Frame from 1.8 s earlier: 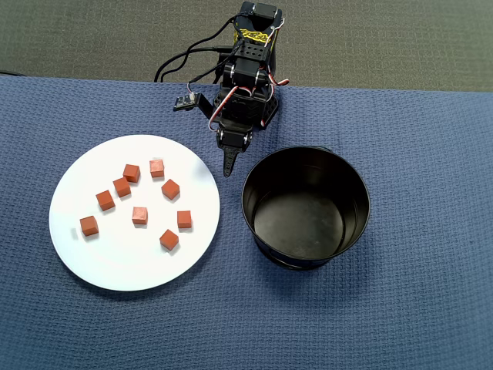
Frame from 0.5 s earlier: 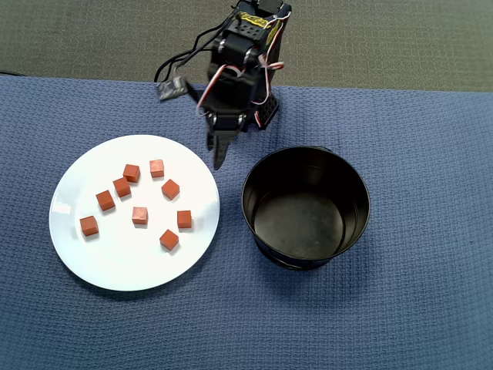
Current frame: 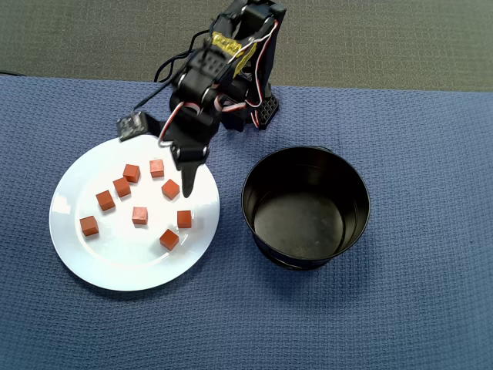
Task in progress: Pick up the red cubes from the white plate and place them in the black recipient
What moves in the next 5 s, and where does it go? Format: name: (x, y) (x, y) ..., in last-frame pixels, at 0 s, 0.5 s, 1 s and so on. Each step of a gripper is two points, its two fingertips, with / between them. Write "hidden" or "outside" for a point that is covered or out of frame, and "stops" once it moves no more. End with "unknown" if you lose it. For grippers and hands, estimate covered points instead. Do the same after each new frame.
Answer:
red cube: (184, 219) (184, 219) (184, 219) (184, 221) (184, 221) (186, 197) (282, 168) (333, 207) stops
gripper: (179, 176)/(183, 192) (178, 197)/(177, 214) (187, 210)/(188, 225) (184, 217)/(185, 229) (183, 218)/(184, 221) (186, 195)/(186, 197) (279, 167)/(281, 169) (233, 178)/(251, 206) (159, 172)/(167, 184) (153, 176)/(170, 190) (157, 181)/(178, 197)

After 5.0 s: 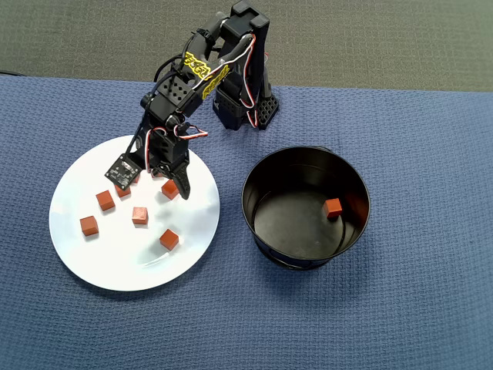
red cube: (170, 189) (171, 188) (171, 187) (197, 193) (261, 211) (313, 224) stops
gripper: (157, 181)/(178, 197) (164, 189)/(183, 204) (168, 196)/(170, 198) (188, 170)/(189, 172) (282, 176)/(293, 185) (201, 171)/(215, 191) (159, 173)/(157, 199) (168, 158)/(166, 182) (151, 148)/(158, 170) (142, 157)/(151, 176) (153, 165)/(159, 182)

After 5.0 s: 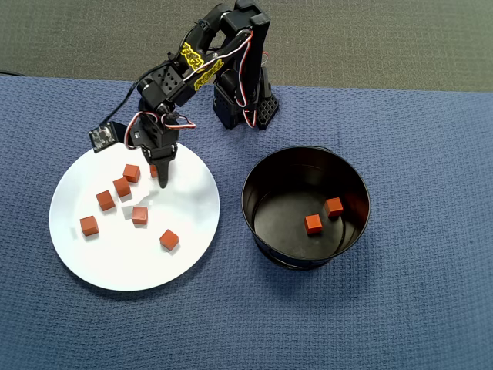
red cube: (313, 224) (313, 224) (313, 224) (314, 228) (319, 244) stops
red cube: (156, 168) (156, 167) (213, 177) (267, 185) (301, 188) stops
gripper: (153, 165)/(159, 182) (155, 166)/(155, 169) (166, 155)/(167, 157) (284, 181)/(285, 183) (228, 178)/(243, 201) (143, 173)/(152, 189) (137, 167)/(141, 189) (144, 166)/(140, 185) (144, 167)/(140, 185) (138, 169)/(135, 182) (135, 170)/(133, 179)

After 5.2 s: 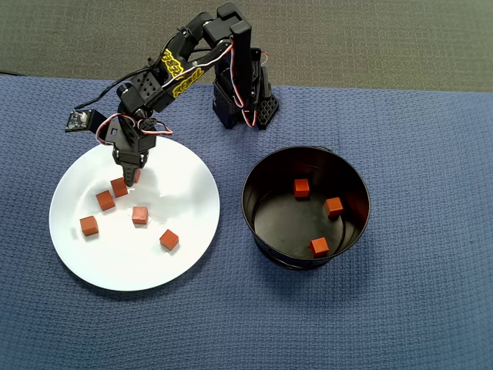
red cube: (132, 174) (136, 168) (174, 172) (260, 199) (325, 224) stops
gripper: (133, 170)/(131, 180) (134, 169)/(133, 171) (166, 157)/(166, 159) (266, 172)/(266, 174) (243, 181)/(252, 200) (145, 203)/(159, 221) (151, 215)/(165, 231) (158, 234)/(173, 246) (169, 235)/(186, 246) (159, 233)/(176, 244) (156, 236)/(172, 247)

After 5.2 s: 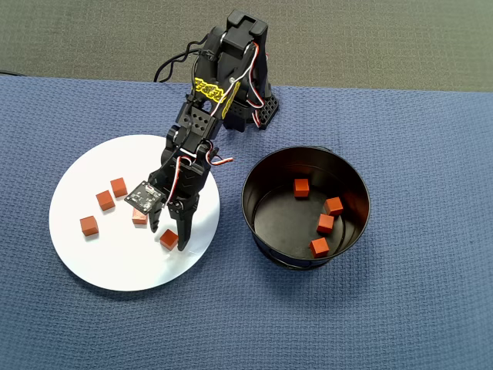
red cube: (325, 224) (325, 224) (325, 224) (325, 224) (330, 223) (337, 222) stops
red cube: (169, 240) (163, 236) (168, 203) (214, 183) (282, 213) (287, 249) stops
gripper: (155, 238)/(171, 249) (155, 238)/(158, 240) (149, 216)/(151, 218) (207, 163)/(209, 165) (299, 184)/(314, 197) (157, 181)/(170, 202) (121, 183)/(121, 203) (129, 197)/(121, 215) (147, 216)/(146, 236) (146, 216)/(146, 236) (139, 214)/(137, 232)

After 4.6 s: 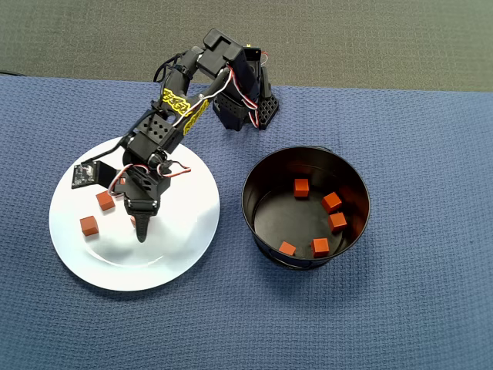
red cube: (139, 220) (141, 220) (142, 218) (142, 216) (198, 215) (254, 215) (310, 214) (314, 214) stops
gripper: (144, 215)/(144, 235) (139, 213)/(137, 231) (139, 213)/(138, 221) (139, 214)/(138, 218) (141, 198)/(140, 200) (226, 169)/(227, 170) (271, 172)/(290, 193) (146, 174)/(152, 204) (133, 170)/(142, 197) (117, 173)/(124, 198) (117, 178)/(122, 196)

